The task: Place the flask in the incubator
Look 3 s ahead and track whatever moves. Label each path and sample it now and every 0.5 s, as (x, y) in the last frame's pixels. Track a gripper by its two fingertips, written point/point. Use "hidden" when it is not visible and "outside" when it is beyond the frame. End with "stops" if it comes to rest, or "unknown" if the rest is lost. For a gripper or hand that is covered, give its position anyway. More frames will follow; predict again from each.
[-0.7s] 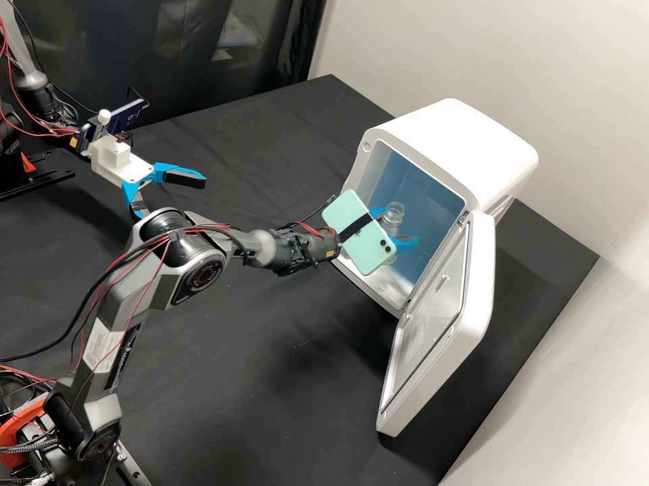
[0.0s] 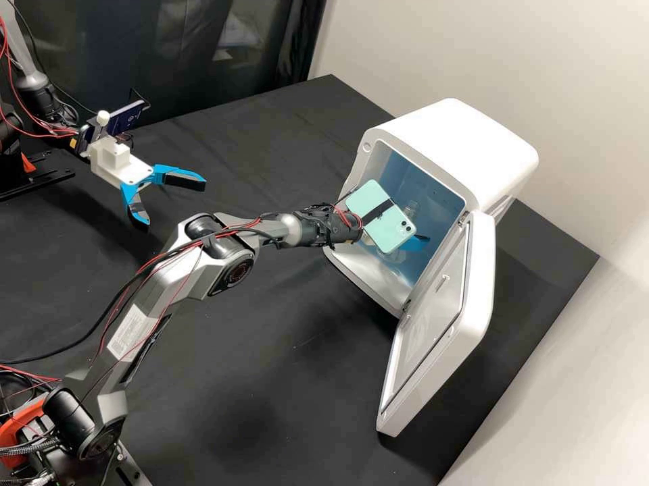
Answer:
right gripper: (398, 218)/(426, 244) (396, 220)/(423, 248) (395, 223)/(420, 252) (398, 221)/(422, 250) (399, 222)/(424, 249) (399, 225)/(424, 256) (398, 229)/(425, 265)

